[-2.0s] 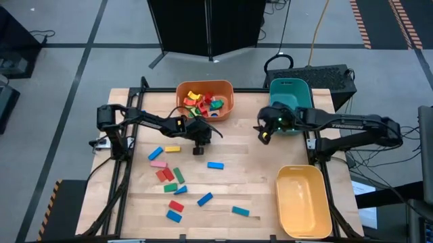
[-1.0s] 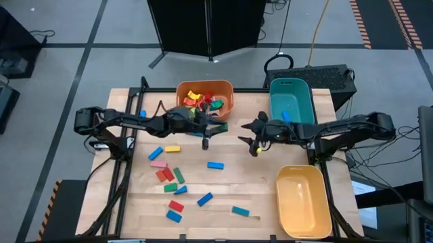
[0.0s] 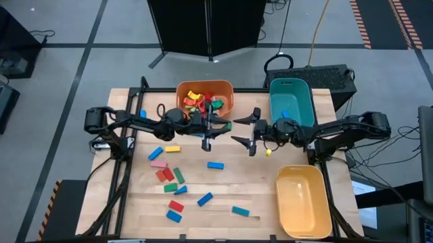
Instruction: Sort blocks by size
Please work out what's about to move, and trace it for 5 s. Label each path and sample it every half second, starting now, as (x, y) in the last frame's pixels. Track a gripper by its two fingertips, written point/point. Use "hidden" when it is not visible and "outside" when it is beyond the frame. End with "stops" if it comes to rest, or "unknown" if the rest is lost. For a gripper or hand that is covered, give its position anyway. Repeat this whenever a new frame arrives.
green rectangular block: (229, 126) (229, 127) (230, 126) (230, 121) (236, 116) hidden hidden hidden hidden hidden hidden
robot's left gripper: (231, 123)/(230, 128) (232, 124)/(231, 129) (232, 124)/(231, 129) (230, 114)/(230, 126) (222, 116)/(222, 129) (211, 123)/(213, 134) (202, 129)/(204, 139) (198, 128)/(200, 139) (195, 125)/(197, 136) (194, 127)/(195, 137) (195, 132)/(195, 138)
robot's right gripper: (231, 136)/(233, 121) (222, 134)/(224, 121) (223, 130)/(223, 125) (224, 127)/(225, 122) (228, 122)/(230, 119) (252, 110)/(255, 106) (271, 107)/(275, 104) (278, 108)/(283, 106) (277, 109)/(283, 105) (271, 112)/(276, 107) (269, 113)/(274, 108)

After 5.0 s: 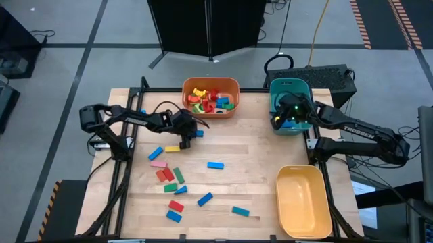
blue rectangular block: (196, 134) (199, 135) (207, 138) (213, 141) (216, 142) (219, 144) (219, 144) (220, 144) (219, 143) (220, 142) (232, 134)
robot's left gripper: (195, 132)/(195, 138) (197, 133)/(197, 137) (207, 136)/(207, 141) (215, 138)/(215, 142) (218, 140)/(218, 145) (219, 142)/(219, 147) (220, 143)/(219, 148) (220, 142)/(220, 147) (220, 142)/(220, 147) (219, 139)/(218, 148) (208, 133)/(208, 143)
robot's right gripper: (269, 113)/(274, 108) (263, 118)/(267, 112) (249, 132)/(251, 125) (231, 144)/(232, 136) (224, 150)/(226, 137) (224, 148)/(225, 138) (224, 148)/(225, 139) (223, 149)/(224, 140) (223, 145)/(223, 140) (224, 145)/(224, 140) (236, 137)/(237, 132)

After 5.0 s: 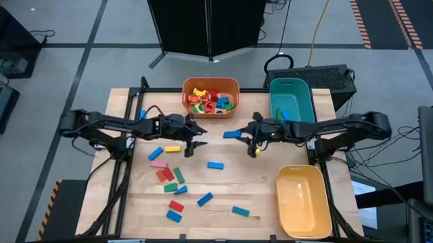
blue rectangular block: (232, 134) (262, 115) (281, 111) hidden hidden hidden hidden hidden hidden hidden hidden
yellow rectangular block: hidden hidden hidden hidden hidden (182, 122) (183, 123) (185, 124) (187, 125) stops
robot's left gripper: (208, 133)/(208, 143) (203, 127)/(204, 138) (193, 119)/(197, 128) (186, 121)/(191, 130) (180, 117)/(186, 125) (176, 119)/(183, 126) (176, 118)/(187, 129) (180, 117)/(190, 128) (183, 120)/(192, 130) (184, 122)/(193, 133) (186, 122)/(194, 130)
robot's right gripper: (236, 137)/(237, 132) (265, 119)/(268, 115) (284, 113)/(289, 110) (284, 114)/(291, 110) (267, 116)/(273, 111) (259, 122)/(263, 116) (259, 122)/(263, 116) (259, 122)/(263, 116) (259, 123)/(263, 116) stops

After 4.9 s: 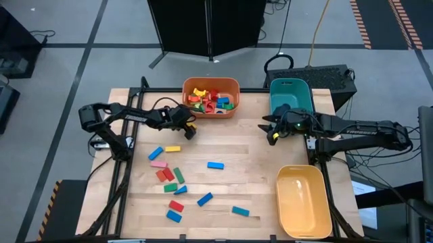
yellow rectangular block: (190, 125) (191, 130) (192, 137) (193, 143) (195, 148) (198, 153) (208, 157) (216, 155) (222, 155) (227, 147) (237, 136)
robot's left gripper: (185, 122)/(194, 131) (187, 125)/(195, 134) (190, 135)/(196, 145) (190, 140)/(196, 149) (194, 144)/(199, 152) (197, 152)/(200, 161) (209, 155)/(210, 162) (217, 153)/(217, 160) (222, 151)/(223, 158) (223, 144)/(226, 153) (216, 144)/(219, 154)
robot's right gripper: (258, 126)/(262, 119) (254, 129)/(258, 122) (243, 138)/(245, 130) (243, 139)/(244, 130) (241, 139)/(242, 130) (235, 145)/(233, 136) (224, 154)/(221, 145) (220, 158)/(217, 150) (220, 157)/(218, 153) (223, 148)/(223, 146) (239, 131)/(239, 129)

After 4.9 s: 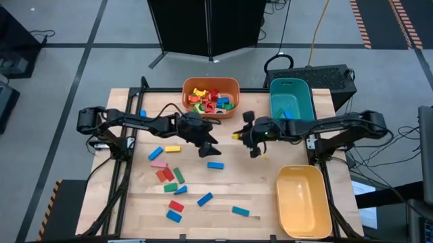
yellow rectangular block: (237, 136) hidden hidden hidden hidden (280, 100) stops
robot's left gripper: (218, 143)/(221, 153) (206, 141)/(210, 154) (205, 140)/(209, 155) (207, 140)/(210, 156) (209, 143)/(211, 159) (213, 149)/(213, 166) (214, 155)/(216, 172) (214, 156)/(218, 172) (215, 160)/(217, 170) (216, 162)/(217, 166) (218, 163)/(218, 167)
robot's right gripper: (234, 136)/(234, 134) (257, 116)/(258, 114) (274, 106)/(275, 104) (281, 108)/(283, 106) (280, 110)/(282, 108) (280, 110)/(282, 108) (278, 112)/(280, 109) (276, 111)/(278, 109) (273, 112)/(273, 112) (258, 128)/(258, 128) (243, 146)/(243, 146)

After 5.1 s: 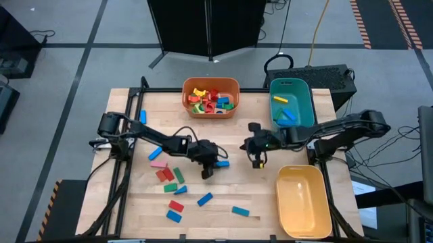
blue rectangular block: (221, 164) (225, 161) (229, 158) (231, 157) (231, 157) (233, 154) (247, 139) (268, 115) hidden hidden (292, 120)
robot's left gripper: (219, 163)/(219, 167) (224, 156)/(225, 159) (227, 156)/(227, 159) (229, 157)/(228, 159) (229, 156)/(229, 159) (230, 154)/(229, 159) (221, 144)/(221, 151) (206, 138)/(207, 147) (188, 135)/(191, 143) (178, 136)/(181, 144) (172, 137)/(175, 146)
robot's right gripper: (240, 149)/(240, 149) (235, 162)/(234, 159) (230, 160)/(228, 150) (229, 156)/(229, 154) (230, 156)/(229, 154) (233, 154)/(232, 152) (246, 139)/(246, 136) (271, 115)/(272, 113) (280, 111)/(282, 110) (282, 115)/(285, 113) (280, 107)/(282, 105)

